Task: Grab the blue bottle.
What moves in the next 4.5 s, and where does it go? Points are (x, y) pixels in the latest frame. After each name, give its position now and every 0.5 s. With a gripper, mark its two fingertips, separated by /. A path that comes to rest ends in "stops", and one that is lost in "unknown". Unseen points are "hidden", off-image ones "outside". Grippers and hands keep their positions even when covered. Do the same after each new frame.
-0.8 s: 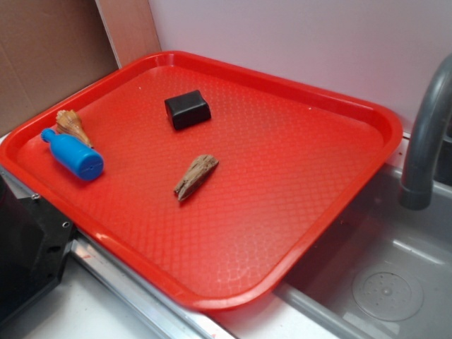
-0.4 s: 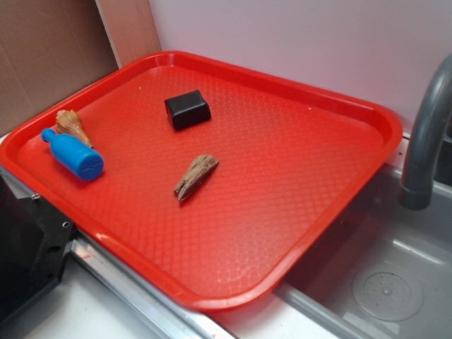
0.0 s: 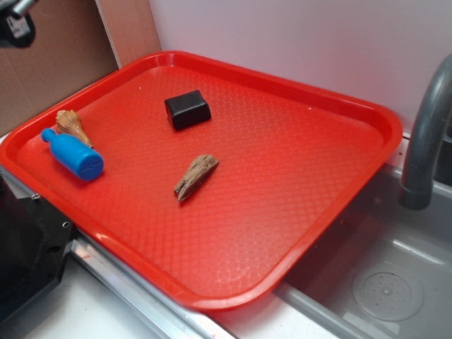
blue bottle: (74, 155) (77, 153) (81, 151) (79, 151) (75, 152) (71, 153) (73, 152) (78, 150) (82, 112) (85, 20)
orange seashell: (72, 127) (73, 126) (74, 125) hidden hidden hidden hidden hidden (100, 113) (100, 113)
robot's right gripper: outside/(27, 26) (27, 107)/(81, 98) (64, 137)/(114, 126) (68, 154)/(122, 140) (72, 156)/(115, 143) (56, 164)/(111, 147) (60, 168)/(113, 151) (71, 173)/(114, 159) (69, 138)/(113, 131) (91, 12)/(132, 8)

